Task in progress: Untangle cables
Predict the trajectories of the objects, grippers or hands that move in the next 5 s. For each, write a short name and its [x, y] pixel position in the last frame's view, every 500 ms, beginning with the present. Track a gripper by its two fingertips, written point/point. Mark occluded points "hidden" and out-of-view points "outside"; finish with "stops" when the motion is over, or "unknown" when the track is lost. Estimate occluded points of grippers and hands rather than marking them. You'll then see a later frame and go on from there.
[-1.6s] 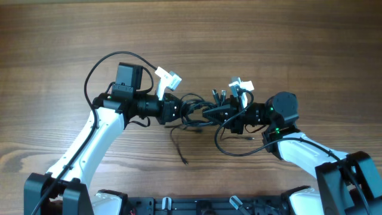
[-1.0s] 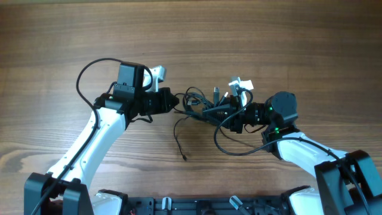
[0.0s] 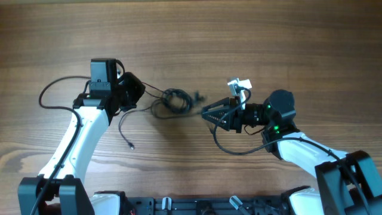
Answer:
tangled black cables: [171, 104] [174, 107] [177, 110] [177, 116] [177, 118] [181, 118] [181, 117] [178, 119] [183, 119] [186, 117] [185, 120]
robot's left gripper: [144, 87]/[144, 87] [172, 71]/[172, 71] [175, 88]/[175, 88] [176, 96]/[176, 96] [178, 100]/[178, 100] [185, 105]/[185, 105] [121, 65]/[121, 66] [145, 72]/[151, 77] [150, 93]/[160, 83] [166, 91]/[167, 90] [112, 72]/[112, 72]
robot's right gripper: [203, 115]/[203, 110] [201, 101]/[210, 94] [202, 106]/[204, 99] [196, 113]/[198, 102] [191, 112]/[193, 102] [183, 113]/[185, 107] [187, 112]/[188, 110] [188, 120]/[188, 118] [194, 117]/[194, 115] stops

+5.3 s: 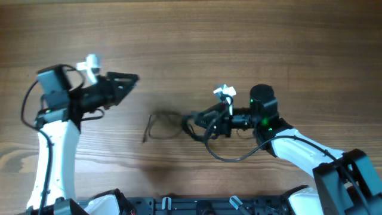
tangled black cables: [183, 126] [178, 129] [178, 129] [179, 127] [181, 116] [184, 100] [186, 92] [188, 92] [196, 81] [202, 67] [200, 72]
robot's left gripper: [134, 83]/[137, 77] [145, 103]/[152, 99] [135, 104]/[145, 96] [134, 105]/[145, 96] [134, 103]/[144, 95] [142, 98]/[150, 94] [160, 101]/[168, 102] [179, 94]/[182, 103] [182, 77]/[192, 78] [182, 73]/[189, 79] [193, 75]/[197, 86]
robot's right gripper: [195, 121]/[197, 117] [197, 105]/[212, 101] [196, 132]/[217, 141] [201, 130]/[216, 137] [196, 111]/[197, 111] [187, 86]/[188, 86] [192, 72]/[192, 72] [190, 74]/[190, 74] [192, 66]/[192, 66] [212, 43]/[212, 43] [211, 47]/[211, 47]

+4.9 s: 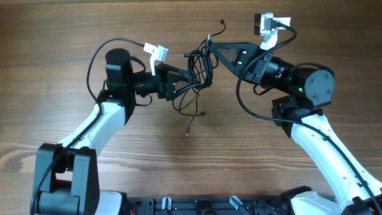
tangled black cables: [199, 72] [201, 75] [185, 80] [167, 91] [159, 83] [161, 90] [153, 90] [149, 88] [155, 87] [173, 82] [192, 77]
robot's left gripper: [189, 74]/[196, 83] [205, 76]/[212, 86] [135, 79]/[135, 79] [142, 66]/[142, 66] [141, 45]/[141, 45] [151, 42]/[151, 42] [157, 40]/[157, 40] [144, 36]/[144, 36] [156, 39]/[156, 39] [158, 52]/[158, 52] [132, 93]/[136, 88]
robot's right gripper: [212, 47]/[212, 46] [206, 51]/[206, 51] [222, 54]/[223, 54] [218, 69]/[231, 71] [185, 87]/[202, 98] [161, 97]/[173, 118] [162, 80]/[167, 107] [188, 67]/[193, 91] [159, 84]/[163, 111] [183, 80]/[183, 81] [221, 57]/[221, 57]

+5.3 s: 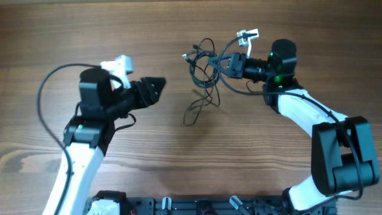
tangled black cables: [203, 74] [199, 70] [193, 68] [196, 67] [201, 66] [196, 72] [189, 79] [181, 87] [170, 78] [174, 83] [182, 91]
robot's left gripper: [152, 84]/[166, 81] [168, 87]/[182, 92] [175, 71]/[191, 75] [199, 73]/[201, 73] [170, 91]/[171, 91] [153, 81]/[170, 72] [185, 83]/[194, 89] [181, 80]/[181, 80] [165, 71]/[165, 71] [168, 79]/[168, 79] [190, 93]/[191, 93]
robot's right gripper: [208, 61]/[209, 61] [208, 53]/[208, 54] [197, 55]/[197, 56] [197, 54]/[197, 55] [212, 47]/[212, 48] [209, 60]/[209, 60] [200, 75]/[200, 75] [193, 85]/[197, 85] [204, 94]/[219, 90] [194, 123]/[212, 112] [204, 120]/[228, 114]

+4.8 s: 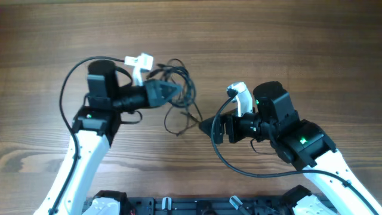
tangled black cables: [178, 89] [187, 94] [182, 87] [175, 86] [167, 91] [168, 84] [173, 90] [176, 91] [180, 95] [186, 103] [193, 108]
robot's left gripper: [181, 88]/[181, 88] [189, 90]/[189, 90] [184, 85]/[184, 85] [175, 76]/[175, 76] [165, 89]/[165, 89] [168, 78]/[168, 78] [174, 82]/[174, 82] [181, 83]/[181, 83] [187, 97]/[187, 97] [185, 107]/[185, 108] [195, 117]/[195, 117]
robot's right gripper: [200, 125]/[222, 117] [205, 119]/[230, 113] [205, 119]/[230, 113] [205, 119]/[230, 113] [211, 99]/[235, 108] [181, 113]/[198, 103] [185, 113]/[185, 113] [183, 103]/[183, 103] [192, 102]/[202, 97] [207, 94]/[219, 73] [195, 83]/[209, 66]

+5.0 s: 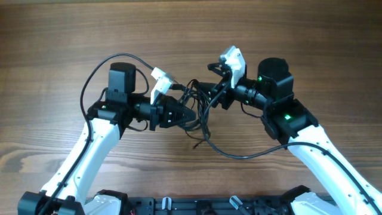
tangled black cables: [193, 108] [192, 106] [203, 105] [198, 97] [185, 83] [173, 68] [169, 69] [192, 90] [202, 105] [210, 100] [218, 89]
robot's left gripper: [195, 117]/[195, 117] [197, 115]/[197, 115] [196, 120]/[196, 120] [198, 107]/[198, 107] [185, 75]/[185, 74] [188, 71]/[188, 71] [160, 57]/[160, 57] [194, 96]/[194, 97] [204, 108]/[204, 108] [207, 111]/[207, 111] [194, 88]/[194, 88]
robot's right gripper: [195, 83]/[209, 66] [198, 74]/[212, 64] [263, 57]/[280, 60] [226, 88]/[240, 85] [224, 78]/[241, 88] [178, 82]/[190, 99] [211, 91]/[230, 103] [220, 93]/[219, 79] [227, 90]/[226, 67] [202, 94]/[203, 79] [250, 59]/[250, 59]

